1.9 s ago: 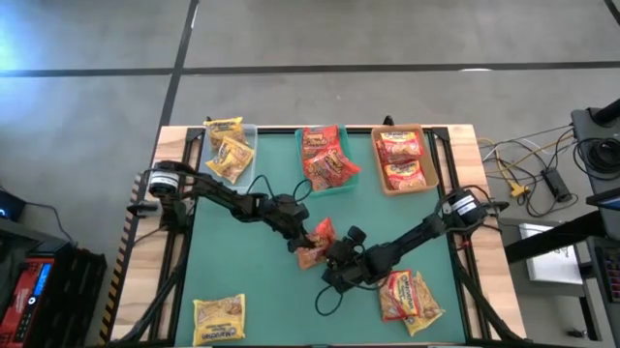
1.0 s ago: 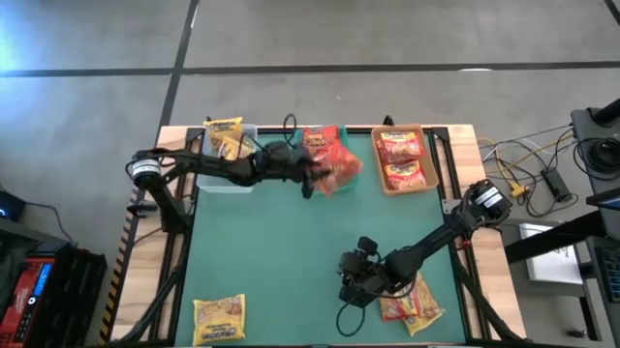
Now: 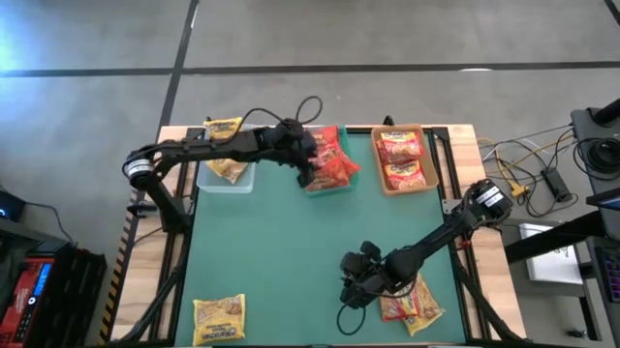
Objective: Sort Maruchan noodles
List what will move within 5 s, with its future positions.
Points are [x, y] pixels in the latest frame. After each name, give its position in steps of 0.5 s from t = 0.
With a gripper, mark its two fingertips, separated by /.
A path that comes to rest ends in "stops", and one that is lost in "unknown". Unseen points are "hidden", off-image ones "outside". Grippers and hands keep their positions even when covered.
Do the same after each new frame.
yellow noodle packet: [219, 320] [219, 320] [219, 320] [219, 320] [229, 313] [265, 277] [301, 249] [307, 242] [306, 241] [314, 232] [315, 236]
robot's left gripper: [317, 156]/[321, 166] [278, 223]/[279, 235] [230, 291]/[232, 302] [206, 331]/[207, 344] [215, 310]/[218, 323] [252, 273]/[254, 285] [291, 237]/[294, 246] [288, 232]/[290, 240] [288, 229]/[291, 236] [294, 240]/[296, 247] [303, 217]/[306, 224]
robot's right gripper: [341, 279]/[345, 270] [351, 309]/[355, 299] [333, 290]/[337, 279] [333, 290]/[337, 279] [332, 289]/[336, 278] [332, 289]/[336, 278] [328, 273]/[333, 262] [315, 274]/[321, 265] [309, 267]/[315, 259] [325, 251]/[330, 242] [324, 262]/[330, 253]

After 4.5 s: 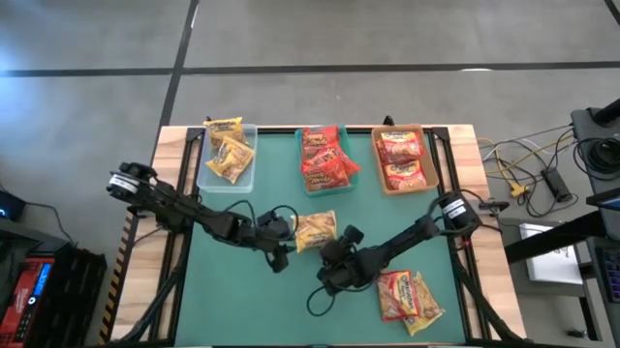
robot's left gripper: [294, 240]/[296, 247] [303, 217]/[306, 224] [302, 228]/[304, 233] [297, 235]/[299, 240] [298, 242]/[300, 248] [294, 251]/[296, 256] [293, 251]/[295, 257] [290, 248]/[291, 254] stops
robot's right gripper: [325, 251]/[330, 242] [324, 262]/[330, 253] [343, 254]/[350, 247] [360, 243]/[368, 236] [351, 243]/[359, 235] [340, 253]/[345, 243] [327, 251]/[331, 242] [327, 251]/[333, 244] [315, 231]/[325, 220] [304, 240]/[313, 229] [304, 242]/[313, 230]

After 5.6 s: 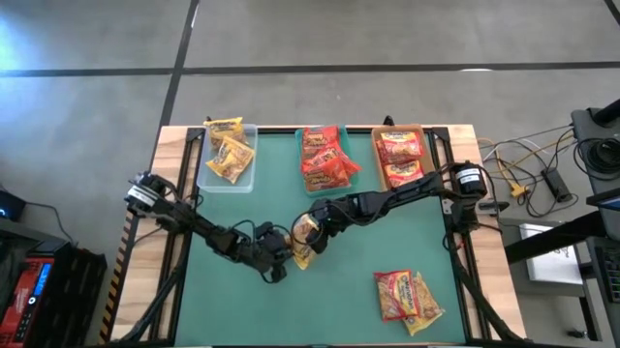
yellow noodle packet: [305, 241] [305, 247] [303, 247] [301, 247] [298, 247] [301, 244] [299, 242] [298, 238] [298, 236] [297, 234] [282, 190]
robot's left gripper: [292, 248]/[294, 253] [293, 248]/[294, 253] [282, 234]/[284, 239] [286, 255]/[287, 261] [281, 238]/[283, 245] [285, 237]/[286, 245] [291, 236]/[291, 244] [292, 236]/[292, 244] [299, 236]/[299, 239] [295, 232]/[295, 232] [281, 188]/[281, 188]
robot's right gripper: [306, 239]/[311, 233] [311, 241]/[313, 239] [312, 243]/[312, 243] [312, 245]/[312, 245] [305, 240]/[305, 240] [307, 237]/[307, 237] [305, 237]/[305, 237] [297, 230]/[297, 230] [297, 238]/[297, 238] [309, 228]/[308, 226] [324, 220]/[323, 217]

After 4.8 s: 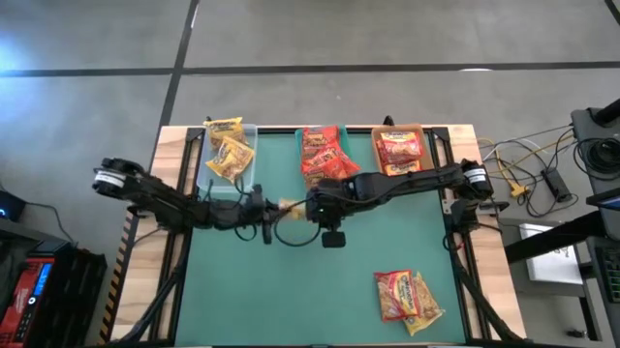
yellow noodle packet: [294, 210] [264, 161] [234, 153] [234, 154] stops
red and yellow noodle packet: [397, 295] [397, 295] [397, 295] [397, 295] [397, 295] [397, 295] [397, 295] [390, 285] [376, 271] [373, 274] [373, 281]
yellow noodle packet: [417, 304] [417, 304] [417, 304] [417, 304] [417, 304] [417, 304] [417, 304] [413, 299] [406, 293] [406, 296] [412, 301]
robot's left gripper: [292, 210]/[292, 210] [261, 163]/[261, 163] [230, 153]/[230, 153] [224, 161]/[227, 162] [211, 150]/[223, 153] [239, 163]/[248, 168] [270, 188]/[273, 197] [278, 204]/[279, 214] [281, 208]/[282, 218] [287, 226]/[287, 237] [290, 235]/[289, 246]
robot's right gripper: [318, 219]/[318, 217] [325, 220]/[325, 217] [329, 222]/[329, 220] [343, 224]/[343, 222] [371, 241]/[372, 238] [382, 266]/[383, 264] [403, 303]/[411, 298] [398, 308]/[408, 303] [360, 262]/[369, 255] [366, 279]/[374, 272] [373, 299]/[382, 293]

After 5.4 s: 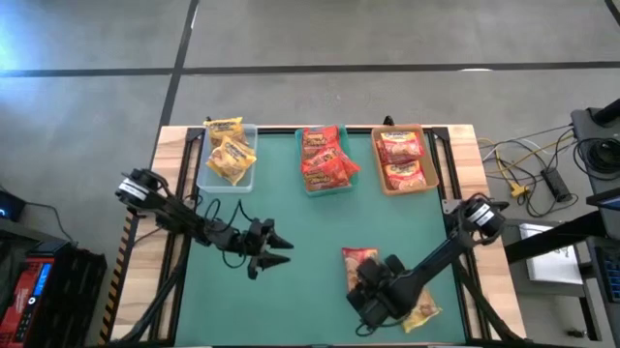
red and yellow noodle packet: [362, 270] [356, 261] [351, 256] [350, 256] [346, 256] [340, 256] [339, 256] [338, 256] [338, 257] [340, 256] [351, 231]
robot's left gripper: [293, 248]/[290, 259] [314, 254]/[313, 267] [337, 247]/[340, 260] [339, 245]/[341, 258] [329, 249]/[332, 262] [328, 250]/[331, 262] [328, 250]/[331, 262] [329, 250]/[332, 262] [329, 250]/[332, 262] [316, 242]/[319, 254] [290, 222]/[295, 233]
robot's right gripper: [360, 282]/[368, 274] [332, 257]/[339, 249] [362, 273]/[371, 265] [367, 273]/[375, 265] [381, 258]/[391, 250] [351, 255]/[365, 247] [337, 252]/[349, 245] [333, 257]/[345, 250] [334, 253]/[343, 248] [337, 253]/[342, 249] [345, 236]/[349, 232]

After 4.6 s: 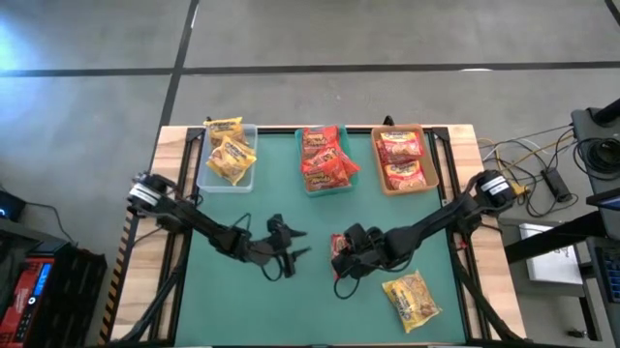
red and yellow noodle packet: [341, 255] [354, 225] [397, 170] [402, 169] [408, 167] [418, 167] stops
yellow noodle packet: [412, 302] [412, 302] [412, 302] [412, 302] [412, 302] [412, 302] [412, 302] [412, 302] [408, 300] [354, 248] [346, 244]
robot's left gripper: [309, 236]/[312, 248] [290, 222]/[295, 233] [293, 221]/[298, 233] stops
robot's right gripper: [339, 251]/[343, 248] [349, 227]/[353, 224] [386, 163]/[390, 162] [408, 156]/[412, 155] [404, 158]/[414, 156] [384, 190]/[393, 186] [398, 284]/[407, 278] [416, 315]/[425, 308] [407, 307]/[416, 300] [355, 259]/[362, 252] [340, 238]/[346, 230]

